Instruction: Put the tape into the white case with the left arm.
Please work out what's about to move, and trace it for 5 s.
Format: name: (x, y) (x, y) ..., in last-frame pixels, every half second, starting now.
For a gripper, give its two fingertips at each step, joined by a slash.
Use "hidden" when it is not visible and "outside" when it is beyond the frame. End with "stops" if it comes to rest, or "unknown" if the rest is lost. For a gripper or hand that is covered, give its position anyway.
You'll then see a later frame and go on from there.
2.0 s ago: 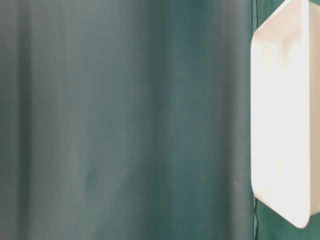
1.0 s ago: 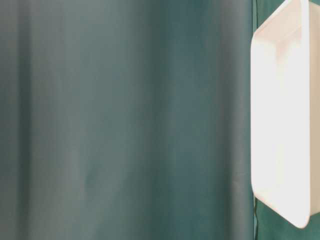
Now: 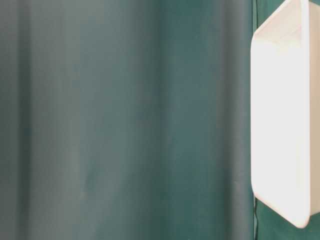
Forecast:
robot's left gripper: outside outside outside (237, 212)/outside (293, 167)/outside outside outside outside outside outside outside

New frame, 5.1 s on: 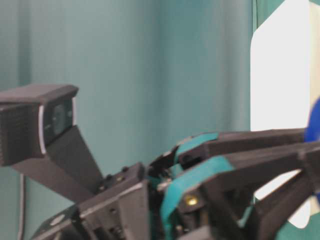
blue tape roll: (319, 151) (282, 129) (251, 117) (246, 126) (261, 128) (284, 127) stops
robot's left gripper: (311, 134)/outside (255, 119)/(263, 122) (237, 113)/(242, 112) (234, 127)/(238, 125) (232, 126)/(236, 125) (227, 128)/(244, 123) (223, 130)/(240, 129) (221, 150)/(237, 155) (234, 148)/(255, 163) (238, 160)/(260, 181) (231, 198)/(253, 232)

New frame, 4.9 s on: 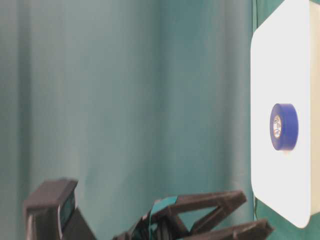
robot's left gripper: (236, 191)/(259, 224) (225, 215)/outside (226, 214)/outside (242, 165)/(269, 195) (264, 90)/(300, 100) (293, 34)/outside outside outside outside outside outside

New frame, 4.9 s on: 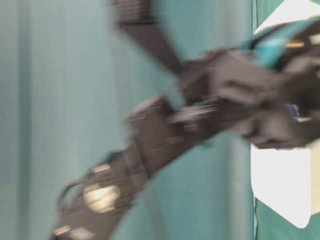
yellow tape roll: hidden (311, 31) (283, 35) (269, 42) (278, 49) (297, 48) (301, 47) stops
robot's left gripper: outside (281, 23)/(292, 21) (254, 36)/(261, 33) (251, 51)/(257, 48) (251, 52)/(258, 49) (244, 56)/(266, 43) (209, 65)/(226, 55) (182, 122)/(196, 124) (185, 193)/(201, 216) outside outside

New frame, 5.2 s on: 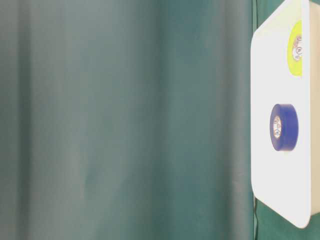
green tape roll: hidden hidden hidden hidden hidden hidden hidden (308, 222) (284, 177) (273, 122) (276, 114)
robot's left gripper: outside outside outside (312, 232)/outside outside outside outside (291, 223)/(301, 237) (262, 164)/(269, 169) (255, 121)/(261, 120) (260, 113)/(265, 112)

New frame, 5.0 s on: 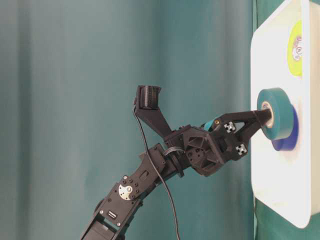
green tape roll: (275, 114) (290, 107) (298, 102) stops
robot's left gripper: (260, 113)/(265, 112) (255, 116)/(275, 111) (249, 119)/(270, 114) (215, 151)/(232, 155) (206, 172)/(222, 179) (215, 220)/outside outside outside outside (243, 223)/outside (254, 152)/(286, 175)

